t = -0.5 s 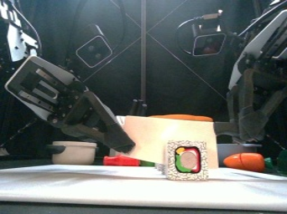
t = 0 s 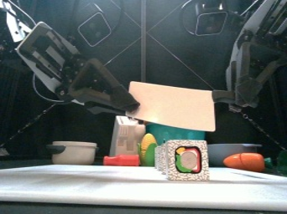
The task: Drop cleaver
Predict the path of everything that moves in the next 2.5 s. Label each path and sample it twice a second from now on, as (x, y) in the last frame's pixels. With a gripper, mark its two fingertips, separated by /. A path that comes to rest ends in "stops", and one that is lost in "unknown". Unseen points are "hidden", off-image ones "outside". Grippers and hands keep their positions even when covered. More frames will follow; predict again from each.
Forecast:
toy cleaver with black handle: (178, 105) (178, 104) (203, 105) (252, 116) (266, 134) (280, 151)
robot's left gripper: (144, 105)/(135, 94) (144, 99)/(134, 78) (140, 83)/(136, 65) (126, 80)/(120, 60) (117, 89)/(113, 71) (114, 89)/(110, 71)
robot's right gripper: (237, 103)/(233, 108) (238, 94)/(235, 100) (255, 90)/(251, 96) outside outside outside

